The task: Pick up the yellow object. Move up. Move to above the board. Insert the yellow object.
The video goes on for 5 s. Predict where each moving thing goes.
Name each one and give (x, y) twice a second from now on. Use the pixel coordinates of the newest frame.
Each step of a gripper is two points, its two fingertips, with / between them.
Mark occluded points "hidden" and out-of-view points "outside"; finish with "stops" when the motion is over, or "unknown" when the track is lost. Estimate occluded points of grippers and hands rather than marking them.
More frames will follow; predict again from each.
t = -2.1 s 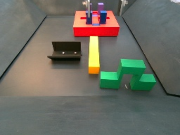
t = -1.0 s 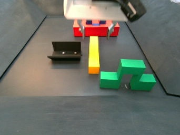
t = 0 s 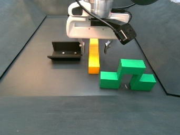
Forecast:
yellow rectangular bar: (94, 54) (94, 54) (94, 54) (96, 54) (98, 54) (98, 55) (99, 51) (100, 45) hidden hidden hidden
gripper: (84, 52)/(104, 53) (86, 55)/(105, 55) (87, 55)/(106, 56) (92, 55)/(101, 55) (92, 55)/(100, 55) (93, 55)/(101, 55) (92, 54)/(101, 54) (92, 35)/(103, 35) outside outside outside

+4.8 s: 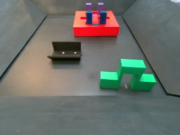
gripper: outside outside outside outside outside (91, 2)/(98, 2) (90, 6)/(97, 5) (90, 6)/(97, 6) (91, 6)/(98, 6) stops

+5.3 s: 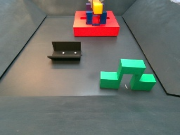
yellow rectangular bar: (97, 5) (96, 5) (96, 7) (96, 8) (96, 10) (96, 12) (96, 14) stops
gripper: (92, 7)/(99, 7) (91, 7)/(98, 7) (91, 8)/(98, 8) (91, 9)/(98, 9) (91, 11)/(98, 11) (91, 13)/(98, 13) (91, 15)/(98, 14) (91, 17)/(98, 16) stops

